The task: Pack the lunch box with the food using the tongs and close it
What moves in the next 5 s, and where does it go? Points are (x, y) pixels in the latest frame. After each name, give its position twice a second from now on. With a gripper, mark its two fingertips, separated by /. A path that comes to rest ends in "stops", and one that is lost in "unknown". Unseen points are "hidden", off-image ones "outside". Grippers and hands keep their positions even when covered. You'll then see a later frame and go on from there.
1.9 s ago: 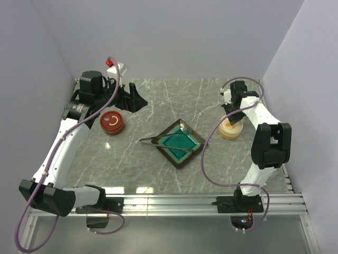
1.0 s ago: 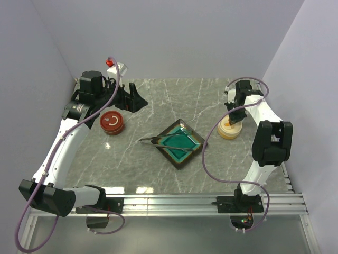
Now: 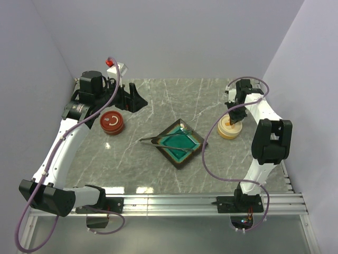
round cream lunch box: (230, 128) (230, 128) (230, 128) (230, 128) (230, 128) (229, 128) (229, 128) (229, 128) (229, 129) (228, 128) (221, 121)
robot's right gripper: (232, 124)/(232, 124) (232, 124)/(232, 124) (231, 124)/(231, 124) (231, 124)/(231, 124) (231, 124)/(231, 124) (231, 124)/(231, 124) (230, 123)/(230, 123) (231, 124)/(231, 124) (230, 125)/(230, 125) (230, 125)/(230, 125) (221, 117)/(221, 117)

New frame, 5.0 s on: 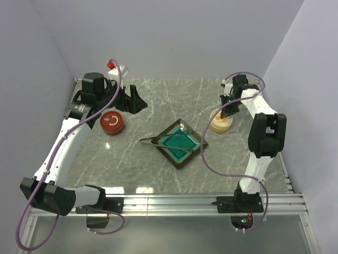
round cream lunch box: (221, 121) (200, 112) (182, 109) (165, 110) (147, 118) (137, 127) (126, 141) (119, 150) (114, 148) (110, 147) (110, 147)
robot's left gripper: (132, 99)/(147, 104) (124, 101)/(138, 103) (120, 106)/(134, 106) (115, 109)/(130, 108) (110, 110)/(125, 108) (105, 110)/(120, 108) (104, 110)/(118, 107) (95, 108)/(109, 102) (85, 107)/(99, 100) (82, 107)/(96, 100) (82, 108)/(96, 101)
robot's right gripper: (221, 117)/(221, 117) (200, 108)/(200, 108) (182, 103)/(182, 103) (166, 104)/(166, 104) (147, 112)/(147, 112) (134, 125)/(134, 125) (124, 138)/(124, 138) (117, 146)/(117, 146) (112, 145)/(112, 145) (108, 143)/(109, 143) (104, 145)/(109, 142)

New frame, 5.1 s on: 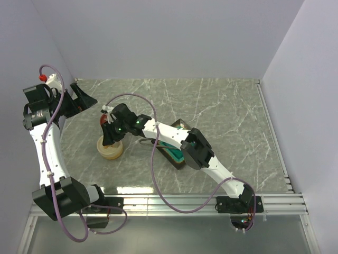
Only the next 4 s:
robot's left gripper: (82, 108)/(96, 101) (82, 107)/(96, 100) (82, 107)/(96, 100) (82, 106)/(96, 100) (82, 107)/(96, 100) (82, 107)/(96, 100) (82, 108)/(97, 102) (99, 107)/(114, 105) (136, 111)/(151, 115)
robot's right gripper: (104, 145)/(109, 142) (103, 144)/(111, 139) (109, 137)/(116, 133) (113, 139)/(114, 138) (107, 139)/(107, 139) (110, 143)/(110, 143) (116, 138)/(117, 138) (158, 101)/(160, 99) (202, 120)/(211, 117)

